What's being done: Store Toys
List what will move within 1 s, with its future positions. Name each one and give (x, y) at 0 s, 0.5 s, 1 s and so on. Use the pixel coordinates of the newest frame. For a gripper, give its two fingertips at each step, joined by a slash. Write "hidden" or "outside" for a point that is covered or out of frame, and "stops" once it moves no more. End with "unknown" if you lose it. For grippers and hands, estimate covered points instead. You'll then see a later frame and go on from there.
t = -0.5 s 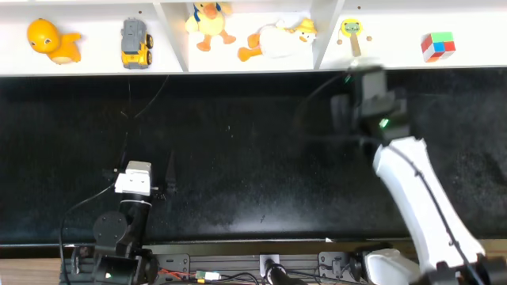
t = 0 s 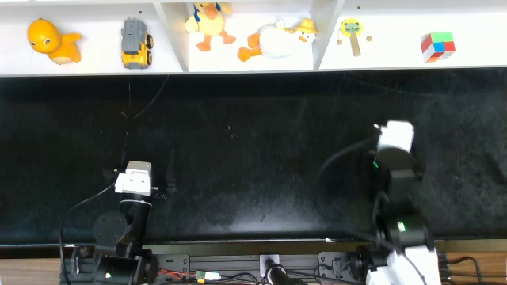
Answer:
robot's right gripper: (367, 141)/(411, 145) (359, 155)/(402, 157) (340, 155)/(383, 150)

